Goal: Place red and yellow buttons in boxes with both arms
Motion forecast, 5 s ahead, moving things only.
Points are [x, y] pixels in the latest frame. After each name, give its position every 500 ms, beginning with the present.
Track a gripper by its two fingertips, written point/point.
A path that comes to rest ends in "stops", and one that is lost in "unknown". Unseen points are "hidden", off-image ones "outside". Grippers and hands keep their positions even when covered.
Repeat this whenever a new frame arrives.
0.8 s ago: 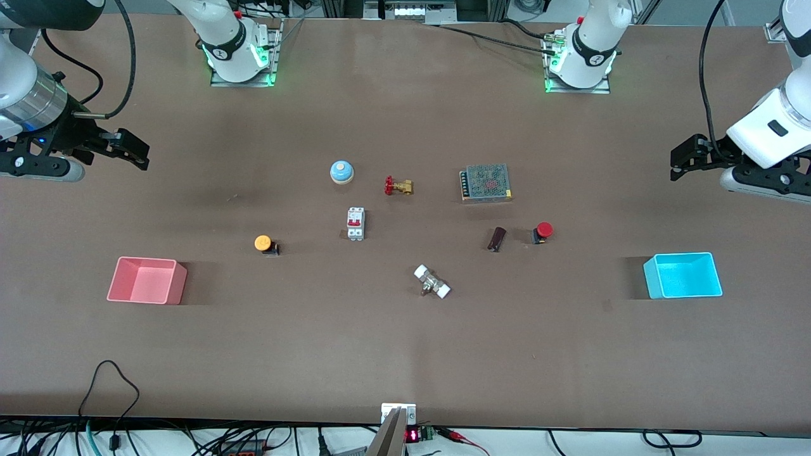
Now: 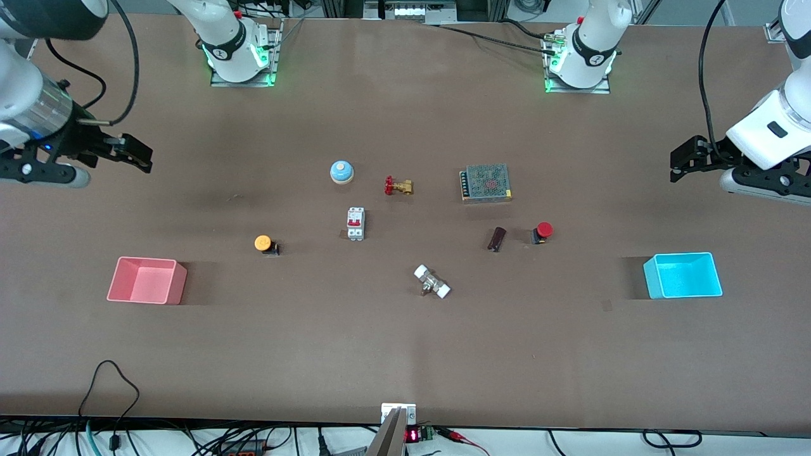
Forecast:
yellow push button: [266, 244] [266, 244] [266, 244] [266, 244] [266, 244] [266, 244] [266, 244] [266, 244] [266, 244] [266, 244] [215, 248]
robot's left gripper: [673, 178]/[727, 188] [673, 178]/[725, 188] [654, 190]/[703, 200] [599, 229]/[639, 237] [556, 243]/[592, 246] [533, 243]/[567, 244] [517, 236]/[550, 236] [519, 236]/[551, 235] [526, 237]/[554, 236] [534, 237]/[546, 236] [565, 242]/[579, 241]
robot's right gripper: [97, 164]/[147, 169] [142, 201]/[186, 203] [193, 217]/[232, 218] [222, 226]/[258, 226] [238, 235]/[272, 233] [245, 239]/[278, 237] [247, 242]/[279, 239] [250, 248]/[283, 245] [255, 248]/[282, 245] [262, 249]/[276, 247] [239, 251]/[255, 250]

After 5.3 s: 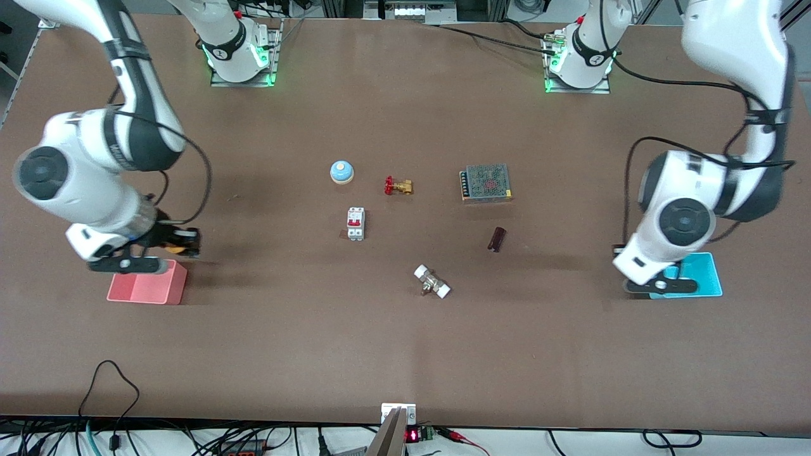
yellow push button: [181, 250] [128, 256] [127, 266] [136, 273] [141, 277] stops
robot's left gripper: [629, 257]/[645, 256] [688, 260]/[704, 259] [676, 275]/[690, 274] [667, 274]/[681, 273] [664, 276]/[686, 275] [670, 275]/[708, 274] [686, 246]/[729, 246] [685, 208]/[735, 213] [682, 204]/[734, 211] [680, 208]/[734, 215] [681, 182]/[732, 185]
robot's right gripper: [180, 248]/[198, 249] [126, 251]/[143, 254] [128, 267]/[144, 270] [137, 274]/[153, 275] [141, 279]/[157, 280] [146, 278]/[161, 279] [140, 277]/[165, 279] [126, 278]/[160, 280] [108, 265]/[145, 266] [76, 223]/[121, 222] [57, 175]/[108, 171]

